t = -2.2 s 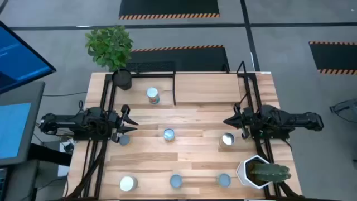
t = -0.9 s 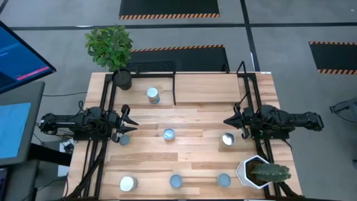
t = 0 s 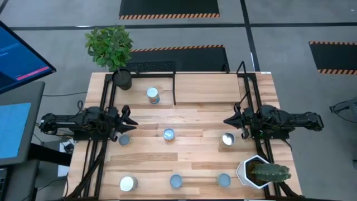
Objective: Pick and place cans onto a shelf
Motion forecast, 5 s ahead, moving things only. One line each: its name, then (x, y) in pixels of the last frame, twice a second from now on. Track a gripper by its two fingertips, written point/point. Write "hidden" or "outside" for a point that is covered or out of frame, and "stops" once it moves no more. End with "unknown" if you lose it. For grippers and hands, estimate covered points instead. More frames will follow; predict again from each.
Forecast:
tall can with blue and orange label: (153, 95) (153, 95) (153, 95) (153, 95) (153, 95) (153, 95) (153, 95) (153, 95) (154, 102) (155, 113) (154, 116)
robot's left gripper: (138, 124)/(136, 127) (136, 104)/(135, 105) (136, 100)/(135, 101) (150, 87)/(152, 89) (150, 88)/(153, 89) (149, 77)/(153, 78) (154, 81)/(155, 81) (152, 81)/(152, 81) (155, 89)/(155, 89) (158, 103)/(158, 103) (133, 120)/(133, 120)
robot's right gripper: (224, 122)/(224, 121) (231, 109)/(230, 109) (233, 102)/(233, 101) (235, 98)/(234, 97) (234, 99)/(234, 98) (233, 100)/(233, 99) (233, 101)/(233, 100) (233, 104)/(232, 103) (233, 106)/(232, 105) (233, 109)/(233, 108) (233, 109)/(233, 108)

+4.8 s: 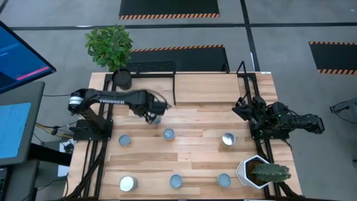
tall can with blue and orange label: (155, 116) (154, 116) (162, 116) (169, 117) (177, 118) (191, 121) stops
robot's left gripper: (139, 111)/(139, 111) (135, 119)/(135, 119) (144, 113)/(144, 113) (168, 116)/(168, 116) (164, 113)/(164, 113) (181, 115)/(181, 115) (157, 118)/(157, 118) (158, 118)/(158, 118) (166, 115)/(166, 115) (163, 118)/(163, 118) (155, 118)/(155, 118)
robot's right gripper: (233, 109)/(233, 108) (234, 109)/(233, 108) (233, 109)/(233, 108) (233, 109)/(233, 108) (233, 109)/(233, 108) (233, 109)/(232, 109) (231, 105)/(231, 104) (210, 107)/(210, 105) (196, 118)/(196, 116) (193, 124)/(192, 121) (193, 129)/(193, 121)

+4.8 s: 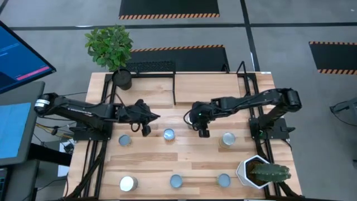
tall can with blue and orange label: (194, 121) (193, 117) (192, 113) (192, 102) (190, 91) (190, 90) (190, 89) (191, 88) (190, 87) (189, 86) (188, 85)
robot's right gripper: (193, 128)/(192, 122) (195, 126)/(195, 120) (196, 121)/(196, 121) (194, 98)/(194, 98) (191, 90)/(191, 90) (190, 88)/(190, 86) (196, 83)/(197, 81) (197, 91)/(198, 89) (192, 82)/(192, 81) (200, 84)/(201, 84) (192, 92)/(192, 91)

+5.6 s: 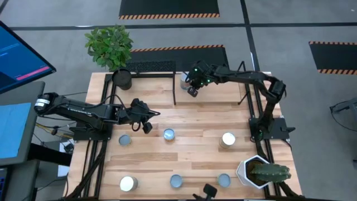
tall can with yellow label: (227, 140) (227, 140) (227, 140) (227, 140) (227, 140) (227, 140) (227, 140) (223, 136) (206, 112) (193, 97) (187, 93)
robot's right gripper: (190, 85)/(190, 84) (188, 80)/(188, 80) (202, 94)/(202, 93) (228, 122)/(228, 120) (231, 134)/(232, 128) (228, 134)/(230, 127) (227, 135)/(229, 130) (224, 130)/(224, 130) (211, 106)/(211, 105) (195, 90)/(195, 90) (189, 87)/(189, 87)

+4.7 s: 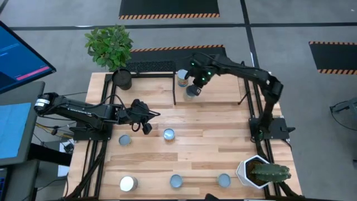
robot's left gripper: (155, 115)/(155, 115) (155, 115)/(155, 115) (155, 115)/(155, 115) (155, 115)/(155, 115) (155, 115)/(155, 115) (155, 115)/(155, 115) (155, 115)/(155, 115) (155, 115)/(155, 115) (153, 117)/(153, 117) (125, 142)/(125, 142) (112, 146)/(112, 146)
robot's right gripper: (194, 87)/(194, 87) (188, 85)/(188, 85) (189, 85)/(189, 84) (187, 83)/(188, 81) (195, 90)/(197, 87) (192, 94)/(193, 92) (193, 90)/(195, 88) (190, 90)/(191, 88) (202, 103)/(203, 101) (209, 105)/(210, 103) (216, 97)/(218, 95)

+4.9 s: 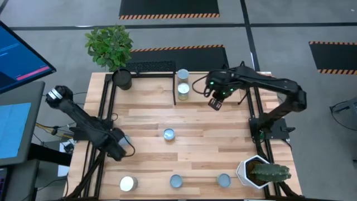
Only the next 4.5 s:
short can with grey lid: (124, 140) (136, 133) (196, 118) (200, 119) stops
short can with shiny lid: (169, 135) (169, 135) (169, 135) (169, 135) (176, 132) stops
tall pale can with bright lid: (129, 184) (129, 184) (129, 184) (129, 184) (129, 184) (129, 184) (129, 184) (131, 183) (156, 161) (177, 144)
robot's left gripper: (112, 146)/(112, 146) (128, 140)/(128, 140) (152, 134)/(152, 134) (160, 136)/(160, 136) (172, 138)/(172, 138) (137, 157)/(137, 157) (112, 181)/(112, 181) (114, 189)/(114, 189) (149, 166)/(149, 166) (159, 152)/(159, 152)
robot's right gripper: (215, 98)/(216, 96) (221, 96)/(223, 94) (224, 98)/(226, 96) (226, 99)/(228, 96) (231, 97)/(233, 95) (232, 98)/(234, 95) (234, 101)/(235, 98) (230, 103)/(231, 100) (230, 103)/(231, 101) (238, 104)/(239, 102)

